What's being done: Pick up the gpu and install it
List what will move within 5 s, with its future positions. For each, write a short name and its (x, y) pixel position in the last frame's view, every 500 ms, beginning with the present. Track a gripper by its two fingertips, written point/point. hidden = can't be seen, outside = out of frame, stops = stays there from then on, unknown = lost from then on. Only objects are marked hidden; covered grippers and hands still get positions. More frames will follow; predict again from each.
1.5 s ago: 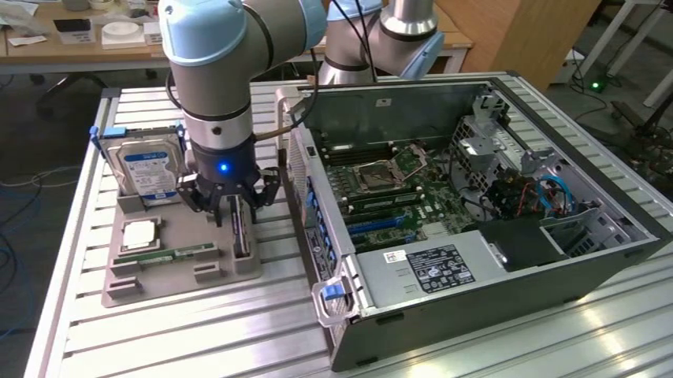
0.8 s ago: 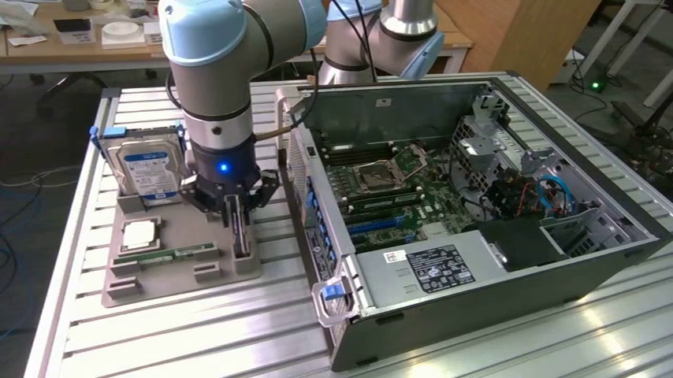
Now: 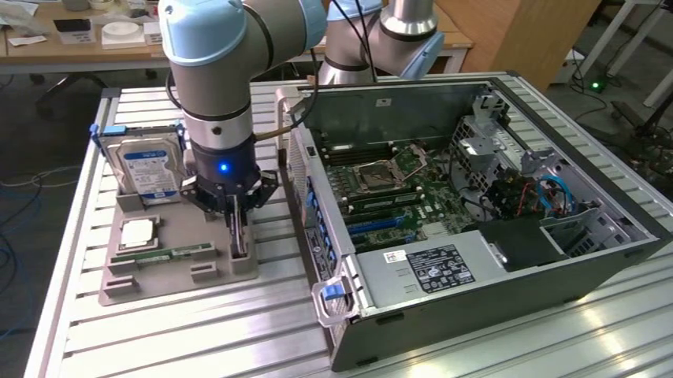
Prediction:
graphics card: (237, 217) (236, 215) (236, 213) (235, 211) (235, 208) (233, 202) (231, 194) (229, 187) (227, 180) (225, 168) (224, 157)
gripper: (244, 222)/(229, 223) (243, 222)/(230, 223) (243, 222)/(230, 223) (243, 220)/(230, 221) (242, 214)/(229, 215) (241, 208)/(228, 209) (240, 200)/(227, 201) (239, 192)/(225, 193) (237, 182)/(223, 183) (236, 172)/(221, 172) (235, 164)/(220, 164)

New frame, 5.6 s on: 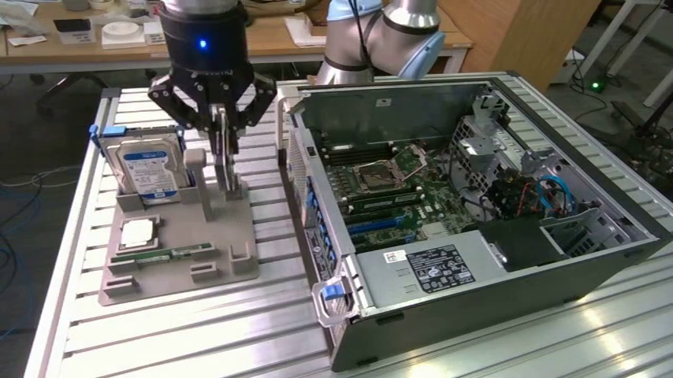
graphics card: (222, 144) (220, 129) (219, 114) (217, 109) (219, 104) (238, 103) (260, 103) (281, 102) (299, 102) (318, 101) (336, 101)
gripper: (233, 149)/(218, 150) (231, 137)/(215, 137) (230, 124)/(213, 125) (228, 112)/(211, 112) (230, 112)/(213, 112) (249, 110)/(232, 111) (268, 109)/(252, 110) (284, 109)/(269, 109) (302, 108)/(287, 109) (320, 108)/(305, 108) (336, 108)/(321, 108)

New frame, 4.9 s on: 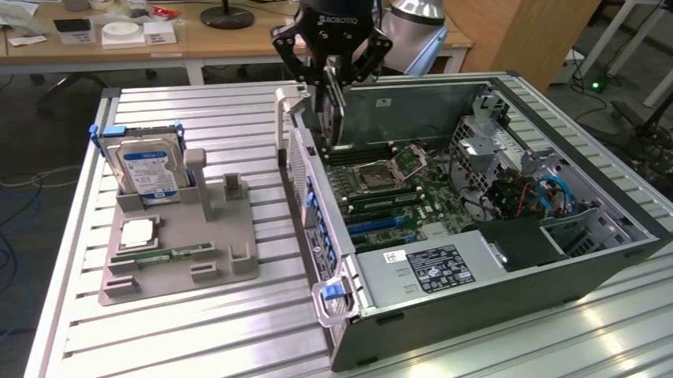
graphics card: (332, 101) (349, 100) (366, 100) (383, 100) (389, 99) (396, 99) (403, 99) (413, 99) (422, 99) (429, 99) (430, 99)
gripper: (332, 108)/(318, 108) (348, 107)/(334, 108) (365, 107)/(351, 107) (378, 106)/(364, 106) (383, 106)/(370, 106) (390, 105)/(377, 106) (398, 105)/(385, 106) (406, 105)/(394, 105) (415, 104)/(402, 105) (424, 104)/(412, 105) (424, 104)/(412, 105)

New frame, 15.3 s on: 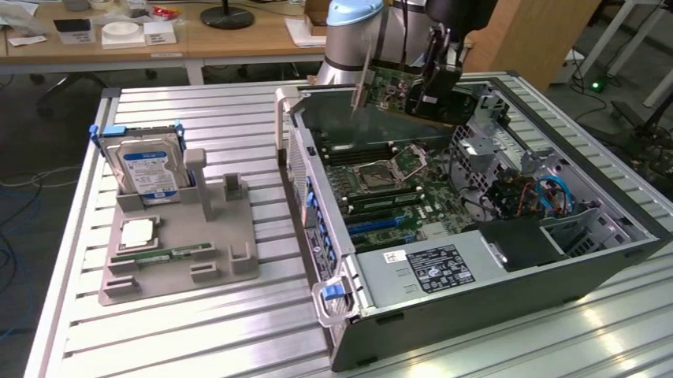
graphics card: (416, 97) (416, 97) (416, 97) (416, 98) (420, 99) (421, 102) (419, 104) (418, 110) (418, 116) (417, 122) (417, 128)
gripper: (421, 106)/(422, 113) (421, 107)/(422, 114) (420, 108)/(423, 116) (420, 109)/(424, 117) (426, 109)/(430, 117) (425, 108)/(429, 116) (424, 111)/(428, 120) (422, 117)/(427, 125) (423, 124)/(427, 133) (422, 129)/(427, 138) (420, 133)/(425, 142)

